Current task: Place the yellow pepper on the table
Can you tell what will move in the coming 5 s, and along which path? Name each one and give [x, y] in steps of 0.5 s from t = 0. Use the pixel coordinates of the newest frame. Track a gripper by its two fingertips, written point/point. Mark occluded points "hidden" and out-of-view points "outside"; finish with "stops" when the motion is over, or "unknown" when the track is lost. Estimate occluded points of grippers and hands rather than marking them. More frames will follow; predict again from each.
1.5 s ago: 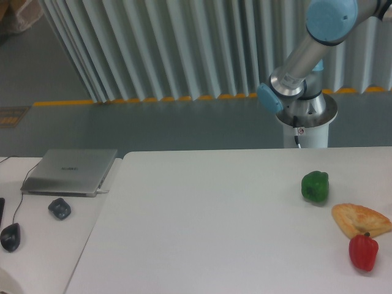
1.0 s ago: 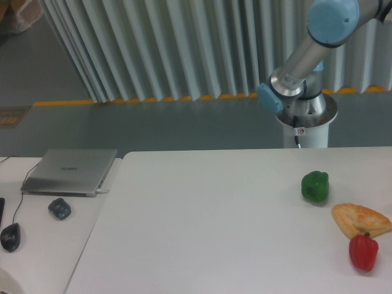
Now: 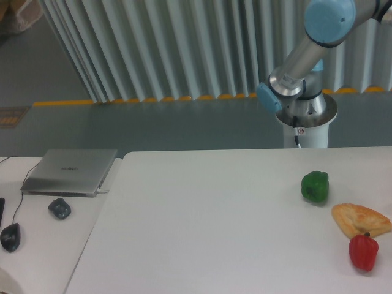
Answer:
yellow bell pepper: hidden hidden hidden hidden [369, 201] [352, 211] [338, 220] [336, 226] [334, 232] [330, 236] [330, 236]
gripper: outside outside outside outside [369, 200]/[362, 194] [351, 214]/[344, 209] [344, 220]/[336, 215] [341, 225]/[334, 220] [356, 231]/[329, 211] [360, 229]/[332, 210] [338, 205]/[318, 181]

